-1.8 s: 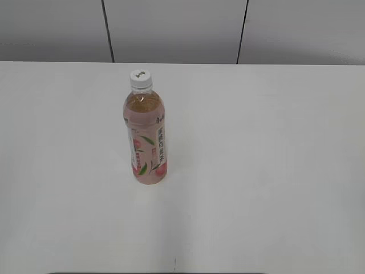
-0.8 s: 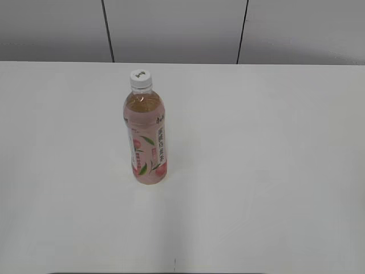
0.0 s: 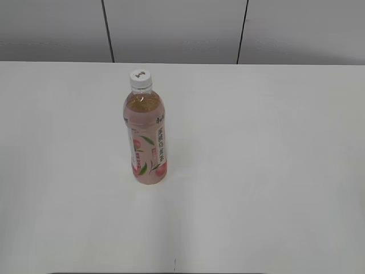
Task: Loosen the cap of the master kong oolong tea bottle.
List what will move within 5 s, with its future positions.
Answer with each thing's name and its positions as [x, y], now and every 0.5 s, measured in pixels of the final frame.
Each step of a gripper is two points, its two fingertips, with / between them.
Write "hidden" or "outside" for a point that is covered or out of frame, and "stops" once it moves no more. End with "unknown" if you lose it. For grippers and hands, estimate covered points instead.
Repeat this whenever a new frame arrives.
robot's left gripper: outside outside [25, 97]/[52, 112] [55, 100]/[80, 123] [41, 126]/[71, 140] [30, 113]/[61, 127] [31, 114]/[62, 128] [41, 97]/[72, 108] [66, 110]/[94, 128] [93, 120]/[118, 138] [110, 134]/[132, 150]

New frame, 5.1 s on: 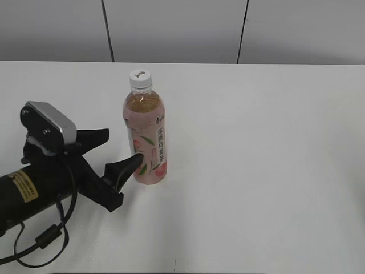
pink oolong tea bottle: [146, 133] [146, 133] [147, 133] [149, 135] [150, 135] [152, 136] [153, 137] [153, 137] [153, 137] [155, 138] [156, 139]
white bottle cap: [141, 78] [141, 78] [142, 79] [145, 81] [147, 82] [149, 83] [151, 84] [151, 84] [151, 84] [153, 86] [155, 87]
robot's left gripper: [113, 135]/[135, 150] [132, 118]/[154, 133] [144, 111]/[164, 125] [152, 116]/[167, 128] [154, 117]/[169, 130] [157, 119]/[172, 132] [158, 121]/[173, 134] [158, 120]/[173, 134] [158, 120]/[173, 134] [161, 122]/[175, 137] [161, 123]/[176, 137]
robot's right gripper: outside outside outside outside [358, 53]/outside [246, 86]/[270, 86] [192, 35]/[218, 44] [165, 63]/[192, 72] [146, 76]/[175, 85] [160, 82]/[184, 82] [164, 82]/[170, 65]

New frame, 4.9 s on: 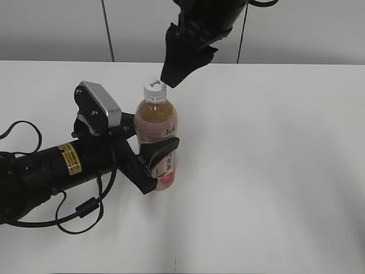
pink oolong tea bottle: [156, 139] [156, 139] [156, 139] [156, 139] [156, 139] [155, 138] [149, 128] [148, 126] stops
robot's left gripper: [162, 123]/[176, 137] [161, 122]/[175, 137] [161, 123]/[175, 137] [161, 123]/[175, 137] [160, 121]/[174, 135] [159, 122]/[173, 136] [149, 112]/[164, 128] stops
robot's right gripper: [169, 82]/[177, 66] [149, 55]/[148, 33] [154, 57]/[145, 32] [144, 56]/[150, 39] [146, 50]/[174, 57] [135, 72]/[162, 80] [137, 76]/[164, 84] [140, 77]/[166, 84] [144, 77]/[170, 84] [140, 86]/[161, 91] [147, 91]/[163, 87]

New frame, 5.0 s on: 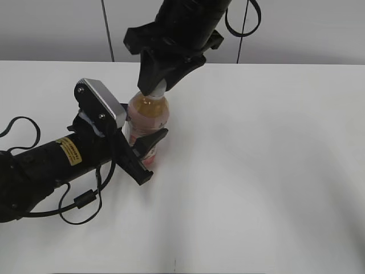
pink oolong tea bottle: [147, 126] [144, 124] [142, 122] [139, 121] [136, 120] [141, 126] [144, 127] [148, 129] [154, 133] [157, 135] [158, 135]
white bottle cap: [155, 86] [151, 83] [148, 79] [143, 76] [133, 70] [160, 42] hidden hidden hidden [265, 172] [265, 172]
robot's left gripper: [148, 111]/[163, 127] [148, 111]/[163, 126] [144, 109]/[160, 124] [142, 107]/[158, 121] [139, 104]/[156, 117] [146, 110]/[162, 123] [146, 112]/[162, 122] [149, 111]/[165, 120] [158, 117]/[173, 129] [162, 119]/[176, 131] [161, 111]/[179, 127]
robot's right gripper: [147, 91]/[163, 87] [154, 95]/[158, 83] [153, 89]/[144, 74] [150, 85]/[134, 71] [137, 78]/[121, 64] [147, 45]/[134, 27] [215, 48]/[216, 35] [246, 85]/[256, 77] [265, 168]/[275, 162] [258, 180]/[270, 172] [252, 183]/[273, 170]

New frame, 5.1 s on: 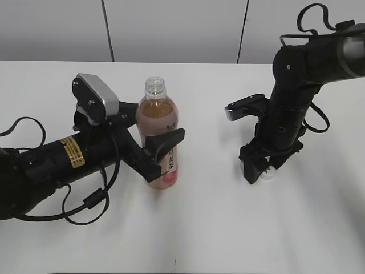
robot's left gripper: [161, 110]/[180, 126] [145, 130]/[165, 147] [110, 131]/[133, 144] [83, 107]/[107, 120] outside outside outside stops
robot's right gripper: [252, 183]/[273, 170] [250, 182]/[271, 169] [255, 149]/[280, 138] [279, 136]/[309, 126] [323, 168]/[357, 155] outside outside stops

